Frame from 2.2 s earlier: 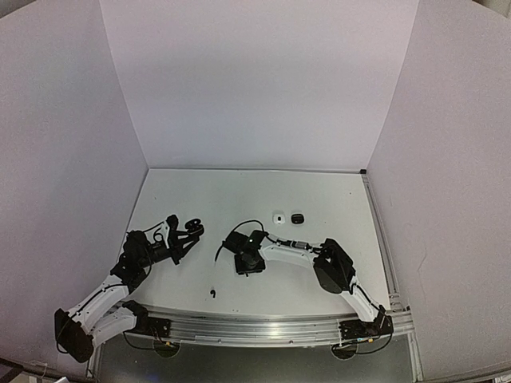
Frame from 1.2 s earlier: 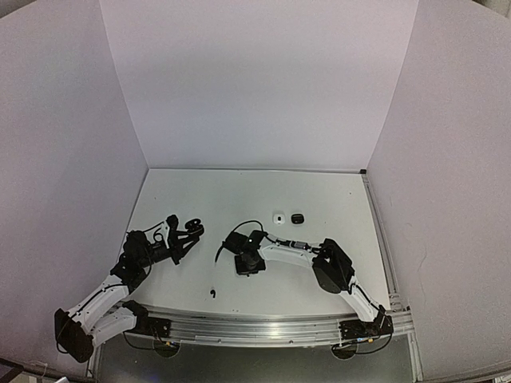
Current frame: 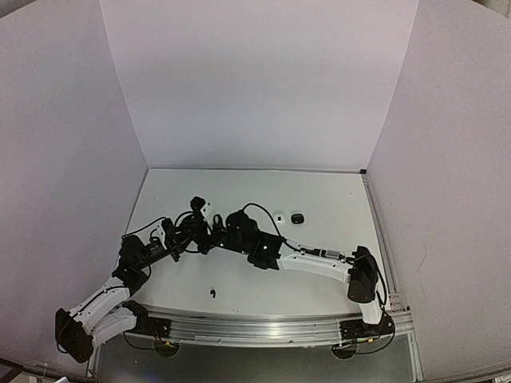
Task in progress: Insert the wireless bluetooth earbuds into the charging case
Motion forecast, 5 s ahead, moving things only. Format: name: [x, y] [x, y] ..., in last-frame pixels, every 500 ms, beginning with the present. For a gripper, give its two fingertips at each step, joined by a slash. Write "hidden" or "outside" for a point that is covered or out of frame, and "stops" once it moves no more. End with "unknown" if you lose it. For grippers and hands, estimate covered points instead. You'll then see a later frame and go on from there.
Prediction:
right gripper: [178, 229]/[179, 226] [181, 228]/[182, 225] [184, 224]/[185, 221] [187, 225]/[188, 222] stops

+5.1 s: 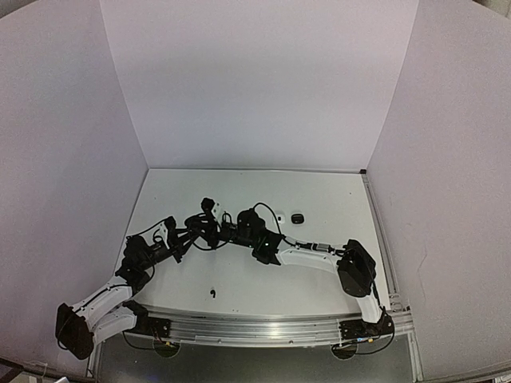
black round charging case: [195, 225] [196, 225] [196, 225] [196, 225] [203, 232] [206, 237] [206, 243] [205, 245] [203, 244] stops
left gripper: [196, 229]/[200, 235] [197, 229]/[200, 235] [197, 229]/[200, 235] [196, 230]/[200, 236] [204, 238]/[206, 243] [206, 242]/[208, 249] [207, 241]/[208, 253] [207, 242]/[208, 255] [207, 246]/[208, 255] stops
right gripper: [190, 226]/[191, 223] [190, 226]/[191, 223] [189, 226]/[190, 222] [190, 230]/[194, 215] [205, 231]/[212, 214] [205, 233]/[208, 226] [204, 237]/[204, 233] [204, 240]/[204, 234] [208, 242]/[206, 231] [207, 243]/[205, 229] [201, 239]/[200, 232]

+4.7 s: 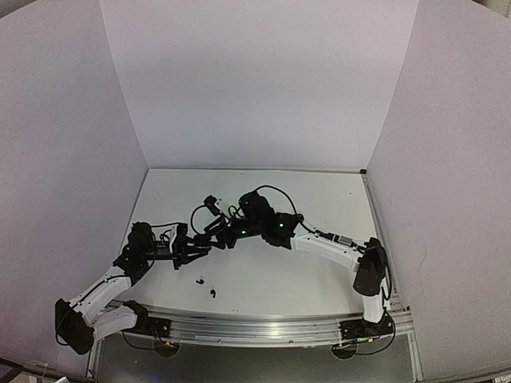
black round charging case: [202, 242] [201, 241] [203, 239] [202, 238] [203, 239] [203, 240] [203, 240] [203, 238] [198, 234] [176, 225] [165, 223]
left gripper: [207, 247]/[208, 253] [206, 246]/[208, 252] [205, 239]/[207, 254] [205, 240]/[207, 252] [205, 244]/[207, 251] [205, 244]/[207, 252] [205, 244]/[207, 252] [205, 243]/[207, 250] [201, 238]/[203, 244] [180, 228]/[184, 234] [170, 226]/[174, 231]
right gripper: [205, 243]/[204, 230] [199, 238]/[198, 233] [200, 235]/[200, 232] [200, 233]/[200, 230] [200, 235]/[200, 232] [200, 235]/[200, 232] [201, 236]/[201, 231] [203, 238]/[205, 225] [204, 220]/[206, 217] [210, 254]/[215, 255] [207, 288]/[213, 292]

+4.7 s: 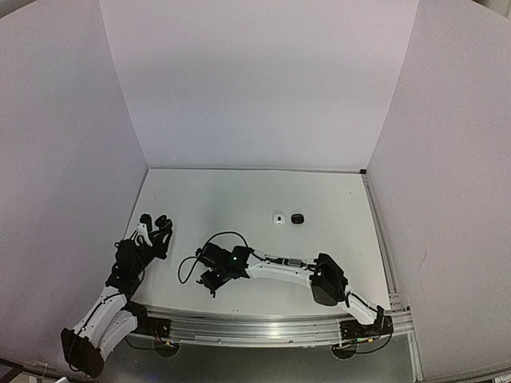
black round charging case: [164, 223] [166, 223] [167, 223] [169, 225] [175, 222] [178, 224] [180, 227] [180, 227] [181, 227] [183, 228] [185, 230]
left gripper: [168, 226]/[172, 231] [171, 227]/[175, 232] [172, 227]/[176, 232] [174, 229]/[178, 233] [179, 226]/[183, 232] [181, 228]/[184, 235] [182, 231]/[184, 238] [182, 231]/[184, 238] [183, 231]/[185, 238] [185, 232]/[187, 239] [187, 234]/[189, 240]
right gripper: [205, 285]/[212, 290] [208, 291]/[214, 294] [210, 294]/[215, 296] [211, 294]/[215, 296] [200, 237]/[202, 236] [188, 226]/[190, 223] [178, 229]/[179, 225] [180, 223]/[181, 220] [182, 222]/[183, 219] [184, 226]/[184, 223] [185, 229]/[185, 226]

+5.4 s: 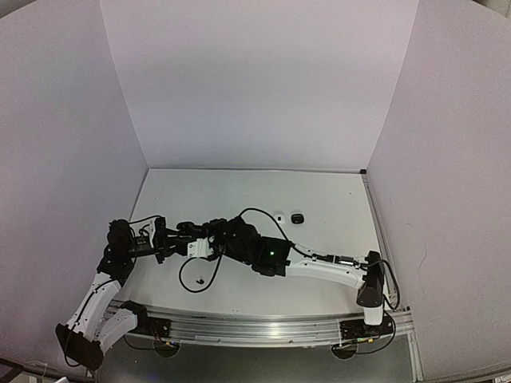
black round charging case: [186, 231] [186, 230] [186, 229] [186, 228] [185, 227] [183, 226] [181, 225] [180, 224] [180, 227] [180, 236] [182, 244]
black wireless earbud: hidden hidden hidden hidden hidden [185, 226] [182, 225] [181, 224] [182, 228] [182, 237] [184, 245]
left gripper: [188, 235]/[190, 241] [188, 234]/[190, 240] [188, 233]/[190, 239] [188, 233]/[190, 239] [188, 233]/[190, 239] [186, 230]/[189, 237] [183, 229]/[186, 235] [181, 228]/[185, 234] [180, 231]/[184, 237] [179, 237]/[183, 244] [180, 241]/[183, 250]
right gripper: [185, 231]/[186, 227] [185, 230]/[186, 227] [184, 228]/[184, 225] [182, 227]/[183, 224] [183, 229]/[184, 226] [191, 219]/[194, 214] [185, 225]/[197, 211] [182, 228]/[197, 210] [188, 230]/[202, 210] [197, 230]/[210, 208] [193, 229]/[206, 212]

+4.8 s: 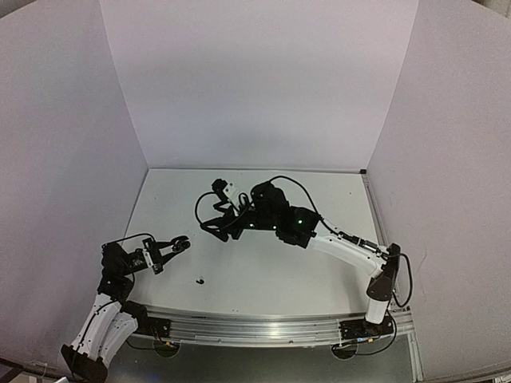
black round charging case: [180, 243] [184, 246] [185, 238] [187, 243] [188, 245] [188, 248] [188, 244] [187, 239] [180, 233] [171, 227] [164, 223]
black wireless earbud: [183, 244] [185, 246] hidden hidden hidden hidden [189, 243] [189, 239] [182, 234] [173, 228] [167, 223]
left gripper: [178, 242]/[181, 250] [184, 241]/[186, 250] [185, 235]/[188, 243] [188, 243]/[190, 250] [189, 244]/[191, 252] [190, 249]/[190, 257] [189, 248]/[191, 255] [189, 243]/[191, 251] [183, 237]/[186, 245] [175, 231]/[178, 238] [169, 227]/[173, 233]
right gripper: [200, 226]/[213, 206] [181, 236]/[192, 223] [185, 242]/[196, 225] [190, 242]/[197, 223] [189, 247]/[195, 226] [189, 243]/[196, 224] [190, 236]/[198, 220] [189, 219]/[200, 204] [192, 233]/[202, 223] [195, 261]/[203, 256] [197, 282]/[204, 281]

